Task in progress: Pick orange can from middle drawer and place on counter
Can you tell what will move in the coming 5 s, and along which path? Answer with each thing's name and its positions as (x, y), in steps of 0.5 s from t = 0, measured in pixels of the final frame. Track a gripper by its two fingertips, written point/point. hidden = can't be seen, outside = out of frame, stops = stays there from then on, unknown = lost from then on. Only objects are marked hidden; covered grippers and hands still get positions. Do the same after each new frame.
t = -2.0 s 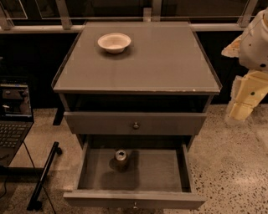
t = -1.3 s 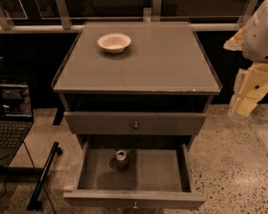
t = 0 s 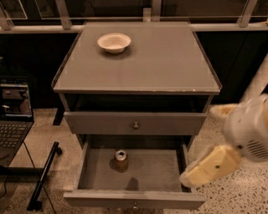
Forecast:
robot gripper: (182, 181)/(211, 110) (158, 182)/(186, 132) (149, 188)/(180, 143) (143, 202)/(176, 163) (141, 201)/(173, 169) (138, 204)/(172, 172) (136, 198)/(168, 168) (133, 195)/(164, 167) (130, 192)/(160, 166) (126, 186)/(154, 162) (122, 176)/(149, 154)

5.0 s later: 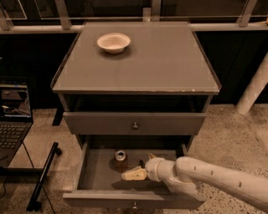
orange can: (121, 161) (121, 161) (121, 161) (121, 161) (121, 161) (122, 160) (122, 159) (123, 160) (127, 160) (136, 159) (136, 161)
robot gripper: (122, 176)/(149, 154) (118, 176)/(145, 154) (115, 176)/(142, 154) (111, 171)/(135, 151) (107, 166)/(128, 148) (111, 161)/(125, 150) (112, 160)/(124, 150) (114, 161)/(125, 150) (119, 163)/(129, 150) (127, 161)/(137, 149) (126, 163)/(136, 150)

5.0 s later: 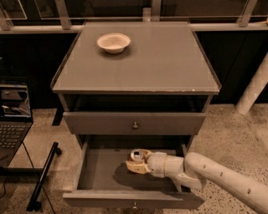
orange can: (136, 161) (138, 155) (144, 148) (152, 140) (159, 132) (149, 102) (143, 62) (141, 60) (137, 53) (145, 40) (152, 38)
robot gripper: (126, 163)/(136, 150) (129, 158)/(136, 144) (135, 151)/(141, 136) (142, 144)/(148, 127) (149, 138)/(155, 119) (138, 109)/(143, 87) (130, 70)/(135, 45) (129, 67)/(134, 43) (126, 60)/(130, 37) (133, 46)/(139, 23) (141, 43)/(149, 23)

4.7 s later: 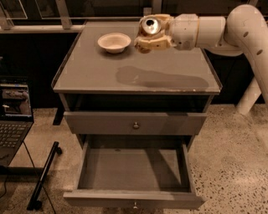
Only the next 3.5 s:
orange can: (148, 35) (154, 40) (160, 45) (159, 54) (159, 54) (159, 55) (161, 58) (162, 62)
robot gripper: (136, 41)/(142, 19) (144, 43)/(152, 24) (152, 46)/(161, 30) (151, 53)/(160, 39) (151, 53)/(160, 39) (150, 54)/(160, 39) (153, 60)/(162, 37) (155, 66)/(163, 36)

